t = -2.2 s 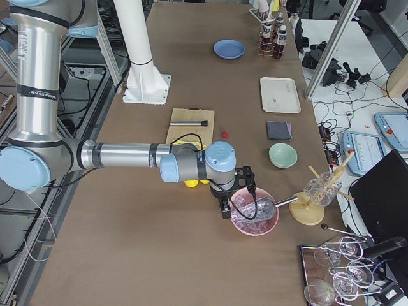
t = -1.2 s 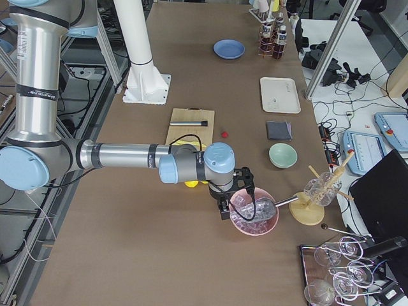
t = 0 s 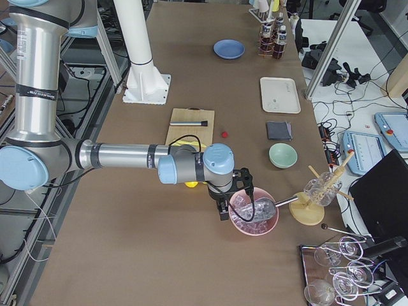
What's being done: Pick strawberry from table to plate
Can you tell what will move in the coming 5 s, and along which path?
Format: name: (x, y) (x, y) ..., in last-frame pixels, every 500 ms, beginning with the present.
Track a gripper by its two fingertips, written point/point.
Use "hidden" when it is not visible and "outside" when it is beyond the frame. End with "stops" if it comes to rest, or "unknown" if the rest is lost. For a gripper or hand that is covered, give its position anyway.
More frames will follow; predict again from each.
blue plate: (229, 49) (229, 49) (229, 49) (229, 49) (229, 49) (229, 49) (229, 49) (229, 50) (230, 51) (230, 52) (230, 60)
left gripper: (224, 220)/(224, 214) (227, 217)/(226, 211) (229, 214)/(228, 208) (231, 210)/(230, 204) (231, 198)/(230, 193) (232, 186)/(231, 181) (232, 173)/(232, 168) (233, 166)/(232, 161) (234, 164)/(233, 159) stops
right gripper: outside outside outside outside (237, 10)/(237, 7) (234, 18)/(234, 16) (231, 31)/(231, 29) (230, 39)/(230, 36) (230, 41)/(230, 39) (231, 43)/(231, 41) (230, 52)/(230, 50)

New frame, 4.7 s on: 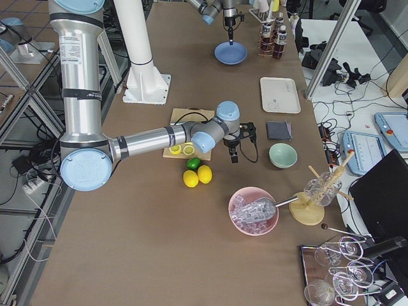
blue plate: (231, 53) (230, 67) (229, 82) (228, 86) (227, 88) stops
left gripper: (235, 163)/(234, 157) (235, 163)/(234, 157) (235, 163)/(234, 157) (235, 156)/(235, 151) (236, 147)/(235, 143) (235, 140)/(234, 135) (231, 134)/(230, 129) (227, 134)/(226, 129) (224, 138)/(224, 133) (224, 138)/(224, 133) (225, 133)/(225, 129)
right gripper: (231, 45)/(231, 43) (229, 58)/(229, 57) (228, 72)/(228, 70) (228, 66)/(228, 64) (230, 56)/(230, 54) (230, 50)/(230, 47) outside outside outside outside outside

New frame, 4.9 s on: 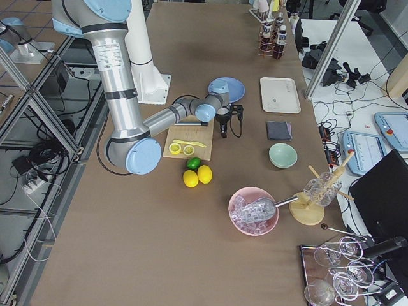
red strawberry: (224, 135) (225, 118) (226, 106) (226, 98) (226, 89) (225, 89) (225, 90) (225, 91) hidden hidden (225, 91)
left gripper: (224, 137)/(224, 133) (225, 120)/(225, 116) (226, 108)/(226, 105) (226, 100)/(226, 96) (226, 91)/(226, 88) (225, 91)/(225, 88) (225, 92)/(225, 88) (227, 97)/(227, 92) (235, 113)/(236, 109) (244, 129)/(244, 125) (245, 161)/(246, 157)

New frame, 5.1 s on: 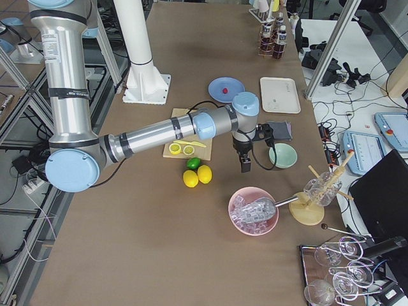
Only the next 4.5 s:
left gripper: (245, 172)/(246, 167) (240, 188)/(241, 183) (235, 204)/(236, 198) (230, 215)/(231, 209) (228, 216)/(229, 211) (226, 217)/(227, 212) (224, 217)/(225, 211) (223, 217)/(224, 212) stops

